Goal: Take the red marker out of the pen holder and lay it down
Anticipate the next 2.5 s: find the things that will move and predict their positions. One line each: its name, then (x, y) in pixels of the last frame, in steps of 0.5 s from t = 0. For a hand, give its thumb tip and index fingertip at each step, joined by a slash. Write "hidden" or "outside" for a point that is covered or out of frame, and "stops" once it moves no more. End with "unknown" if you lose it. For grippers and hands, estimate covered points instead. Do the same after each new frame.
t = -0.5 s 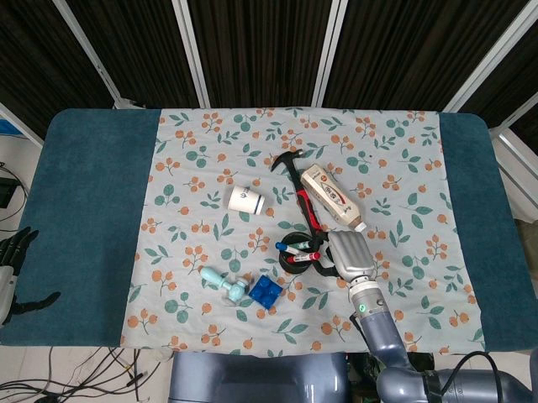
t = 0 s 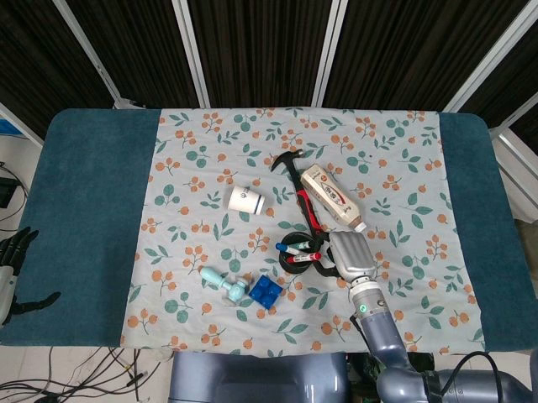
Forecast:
red marker: (303, 258) (305, 257) (313, 241) (352, 236) (362, 250) (370, 276)
right robot hand: (314, 261)/(317, 251) (316, 260)/(318, 251) (326, 246)/(328, 236) (366, 242)/(369, 232) (375, 257)/(378, 246) (388, 268)/(397, 223)

